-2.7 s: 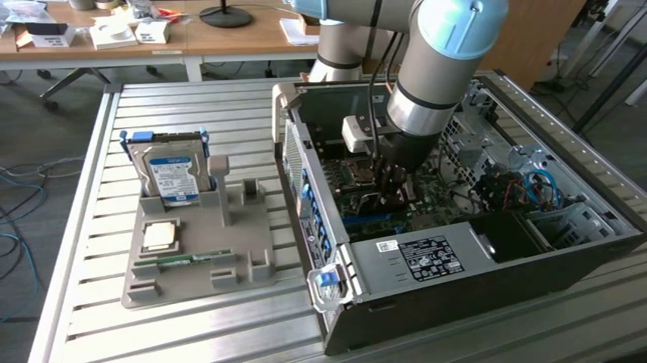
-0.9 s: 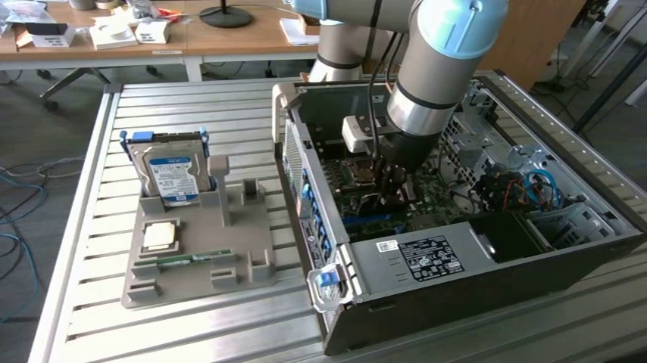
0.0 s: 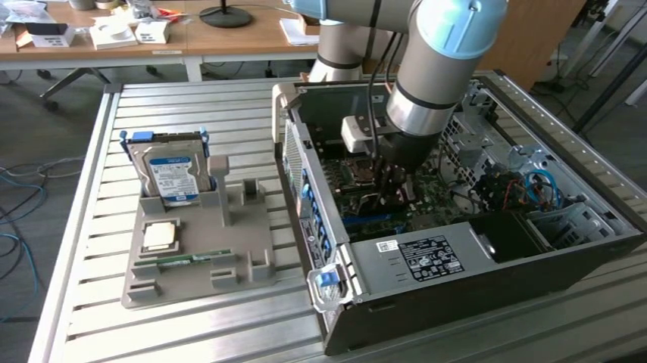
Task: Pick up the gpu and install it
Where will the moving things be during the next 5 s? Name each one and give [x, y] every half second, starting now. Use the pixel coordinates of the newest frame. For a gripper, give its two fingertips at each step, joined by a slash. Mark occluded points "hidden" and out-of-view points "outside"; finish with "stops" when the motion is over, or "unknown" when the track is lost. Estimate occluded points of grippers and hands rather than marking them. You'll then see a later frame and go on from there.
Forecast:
gripper: [376, 197]/[380, 205] [376, 197]/[380, 205] [376, 197]/[379, 205] [376, 197]/[379, 205] [376, 197]/[380, 205] [375, 195]/[380, 206] [377, 191]/[382, 203] [378, 186]/[384, 198] [380, 180]/[386, 192] [382, 175]/[387, 187] [384, 169]/[389, 181]

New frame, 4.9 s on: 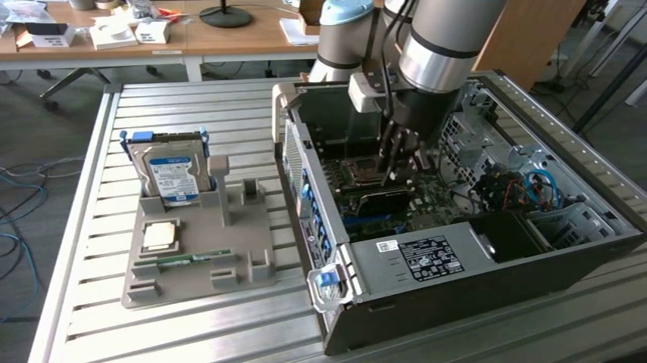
gripper: [383, 171]/[389, 182] [385, 165]/[391, 177] [386, 164]/[391, 176] [386, 164]/[391, 176] [386, 164]/[391, 176] [386, 164]/[391, 176] [387, 168]/[389, 172] [388, 170]/[388, 170] [387, 170]/[388, 170] [381, 170]/[381, 170] [377, 171]/[377, 171]

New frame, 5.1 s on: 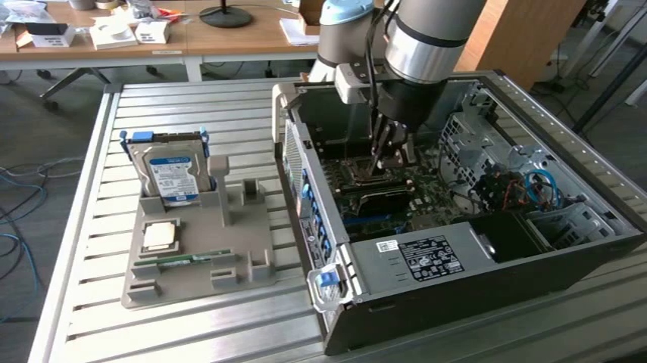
gripper: [376, 171]/[376, 171] [374, 172]/[374, 172] [373, 173]/[374, 174] [372, 183]/[372, 183] [373, 185]/[373, 185] stops

